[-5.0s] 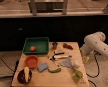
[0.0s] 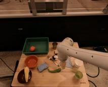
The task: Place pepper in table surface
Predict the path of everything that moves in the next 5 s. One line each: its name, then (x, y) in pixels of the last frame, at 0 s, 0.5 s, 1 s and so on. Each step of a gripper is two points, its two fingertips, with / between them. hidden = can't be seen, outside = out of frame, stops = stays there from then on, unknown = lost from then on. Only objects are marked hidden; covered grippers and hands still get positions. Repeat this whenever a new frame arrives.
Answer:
robot gripper: (63, 69)/(63, 63) (63, 70)/(62, 64) (63, 70)/(62, 64) (62, 71)/(62, 65) (62, 71)/(61, 65) (61, 72)/(61, 66) (61, 73)/(61, 66) (61, 73)/(60, 66) (60, 74)/(60, 67) (60, 75)/(60, 67) (60, 75)/(59, 68)

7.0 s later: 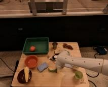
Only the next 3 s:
green chili pepper: (55, 70) (54, 67) (54, 64) (54, 65) (54, 66) (55, 66) (55, 67)
robot gripper: (58, 72)/(58, 69) (58, 69)/(58, 66) (58, 67)/(58, 63) (59, 67)/(58, 64) (59, 67)/(59, 64) (59, 68)/(59, 65) (60, 68)/(59, 65)

